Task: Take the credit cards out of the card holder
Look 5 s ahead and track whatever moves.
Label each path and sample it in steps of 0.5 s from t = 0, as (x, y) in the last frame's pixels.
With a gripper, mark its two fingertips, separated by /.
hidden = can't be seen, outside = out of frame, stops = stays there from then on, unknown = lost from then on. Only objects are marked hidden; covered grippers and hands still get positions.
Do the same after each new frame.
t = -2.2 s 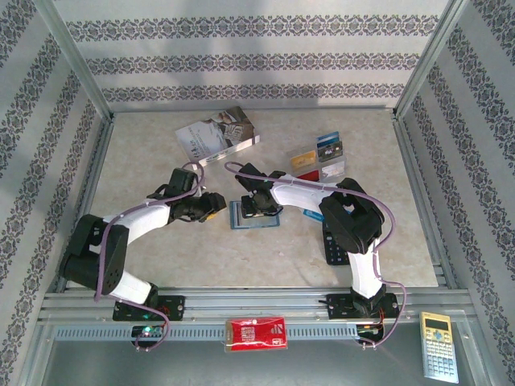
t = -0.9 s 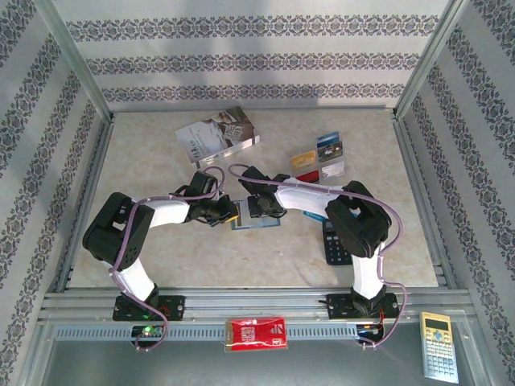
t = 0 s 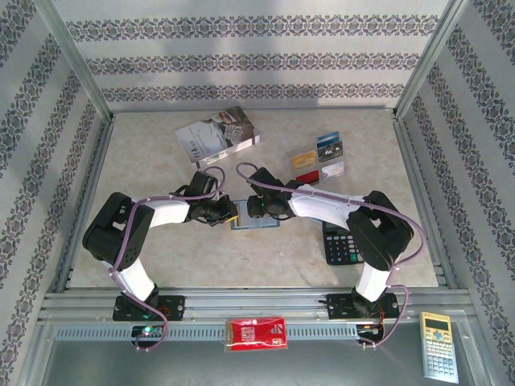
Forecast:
robot's left gripper: (237, 215)/(238, 215) (237, 215)/(238, 215) (237, 215)/(240, 213) (243, 213)/(247, 211) (242, 217)/(244, 215) (245, 211)/(249, 209) (263, 209)/(267, 207) (260, 210)/(267, 208) (225, 209)/(237, 206) (231, 214)/(237, 212) (235, 214)/(239, 213)
robot's right gripper: (254, 209)/(263, 208) (248, 216)/(257, 215) (254, 215)/(258, 215) (254, 214)/(258, 215) (268, 209)/(273, 210) (284, 199)/(290, 201) (289, 200)/(295, 201) (282, 198)/(288, 200) (255, 203)/(262, 205) (252, 209)/(255, 210) (252, 211)/(254, 212)

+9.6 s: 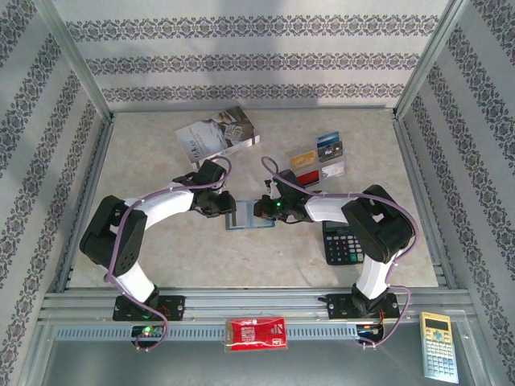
white card with magnetic stripe: (240, 214) (240, 214) (241, 214) (241, 213) (242, 213) (245, 213) (250, 213) (247, 212) (248, 212) (250, 209) (272, 192)
robot's left gripper: (228, 212)/(233, 210) (229, 217)/(233, 216) (231, 216)/(232, 216) (232, 215)/(233, 215) (233, 215)/(234, 215) (228, 217)/(233, 216) (228, 215)/(234, 213) (236, 213)/(238, 213) (237, 214)/(238, 214) (236, 214)/(238, 213) (210, 193)/(224, 190)
robot's right gripper: (254, 213)/(254, 213) (249, 214)/(252, 215) (247, 214)/(249, 215) (246, 214)/(249, 215) (248, 215)/(248, 215) (252, 213)/(252, 213) (257, 213)/(258, 213) (250, 210)/(251, 210) (245, 209)/(248, 210) (252, 210)/(252, 210) (271, 190)/(271, 190)

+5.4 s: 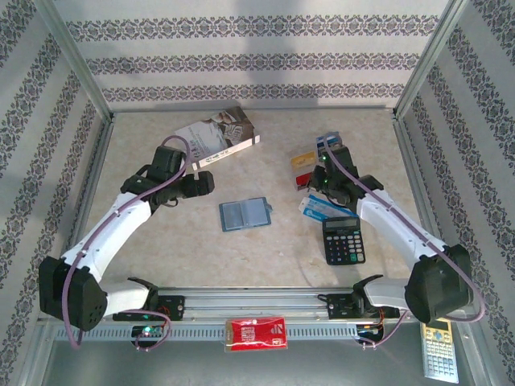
white card with magnetic stripe: (314, 182) (325, 169) (328, 167) (329, 168) (330, 169) stops
robot's left gripper: (181, 187)/(209, 183) (173, 186)/(202, 183) (174, 189)/(202, 185) (175, 191)/(203, 187) (176, 192)/(204, 188) (177, 192)/(204, 188) (179, 197)/(205, 190) (182, 208)/(205, 197) (178, 207)/(201, 195) (176, 210)/(198, 197) (180, 212)/(201, 199)
robot's right gripper: (315, 179)/(316, 179) (336, 162)/(336, 163) (340, 168)/(340, 168) (337, 166)/(338, 166) (335, 165)/(337, 169) (333, 161)/(337, 167) (321, 159)/(337, 171) (263, 202)/(292, 201) (246, 224)/(271, 218) (234, 218)/(257, 212) (236, 218)/(256, 212)

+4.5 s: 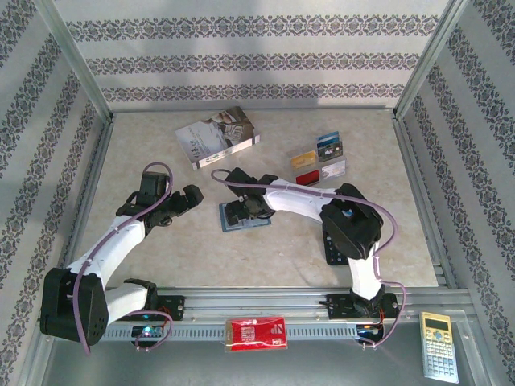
blue card holder: (245, 214) (245, 214) (246, 215) (250, 215) (259, 215) (264, 214) stops
blue credit card: hidden hidden hidden (238, 215) (246, 215) (252, 214) stops
robot's left gripper: (176, 210)/(198, 197) (179, 212)/(201, 198) (203, 212)/(216, 204) (227, 214)/(230, 212) (229, 218)/(231, 217) (231, 213)/(233, 211) (237, 210)/(240, 209) (245, 211)/(247, 210) stops
robot's right gripper: (234, 218)/(257, 212) (236, 218)/(256, 212) (242, 215)/(259, 212) (246, 213)/(258, 212) (259, 213)/(271, 212) (274, 203)/(287, 203) (262, 201)/(270, 202) (263, 206)/(266, 207) (261, 212)/(263, 213) stops

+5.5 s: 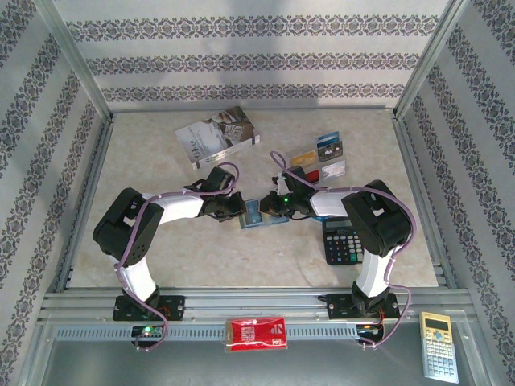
blue credit card: (253, 212) (253, 212) (255, 212) (257, 212) (259, 212) (269, 203) (292, 185) (321, 167) (331, 146) (325, 138) (325, 140)
robot's left gripper: (244, 212)/(245, 212) (244, 212)/(245, 212) (242, 213)/(244, 212) (246, 208)/(250, 207) (247, 212)/(249, 212) (247, 212)/(249, 212) (241, 211)/(249, 209) (203, 189)/(226, 183) (188, 190)/(213, 184) (187, 194)/(212, 187) (186, 196)/(212, 190)
robot's right gripper: (259, 210)/(260, 210) (260, 210)/(260, 210) (263, 210)/(263, 210) (265, 210)/(265, 210) (259, 210)/(262, 211) (262, 209)/(262, 209) (288, 187)/(288, 187) (334, 172)/(334, 172) (344, 137)/(344, 137) (335, 130)/(335, 130) (334, 135)/(334, 135)

